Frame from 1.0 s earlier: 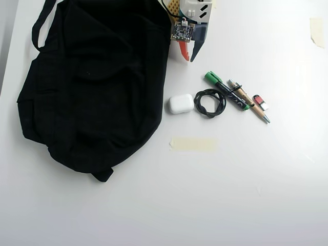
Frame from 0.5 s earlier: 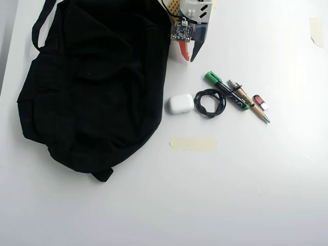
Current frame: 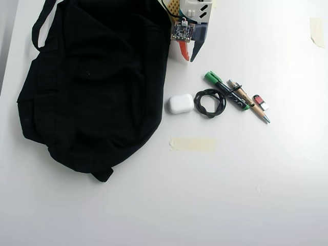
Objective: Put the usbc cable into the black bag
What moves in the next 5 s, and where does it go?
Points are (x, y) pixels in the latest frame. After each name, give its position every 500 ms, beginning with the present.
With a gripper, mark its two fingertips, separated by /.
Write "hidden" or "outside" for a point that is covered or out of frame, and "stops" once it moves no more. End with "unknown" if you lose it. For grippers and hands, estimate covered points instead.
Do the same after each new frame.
orange and blue gripper: (188, 60)/(191, 62) (188, 60)/(191, 62) (188, 60)/(191, 62) (198, 65)/(201, 66) (204, 61)/(208, 62) (210, 69)/(214, 72) (209, 72)/(220, 80) (199, 79)/(215, 89) (195, 80)/(210, 92) (200, 87)/(216, 99) (201, 90)/(216, 101)

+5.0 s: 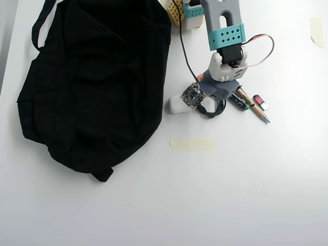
coiled black USB-C cable: (211, 103) (217, 105) (230, 113) (238, 108) (236, 109) (224, 76) (150, 58) (75, 40) (81, 49) (87, 58) (91, 64)
green-capped marker: (227, 91) (227, 91) (228, 90) (232, 83) (231, 85) (232, 82) stops
wooden ballpoint pen: (249, 101) (249, 101) (250, 100) (263, 86) stops
small red USB stick: (261, 103) (261, 103) (261, 103) (278, 86) stops
orange and blue gripper: (201, 90)/(216, 101) (206, 96)/(221, 108) (214, 98)/(226, 108) (223, 103)/(227, 106) (224, 101)/(228, 104) (217, 70)/(222, 72) (143, 43)/(150, 50) (79, 28)/(84, 33) (123, 43)/(127, 47) (166, 58)/(170, 60) (191, 65)/(195, 66)

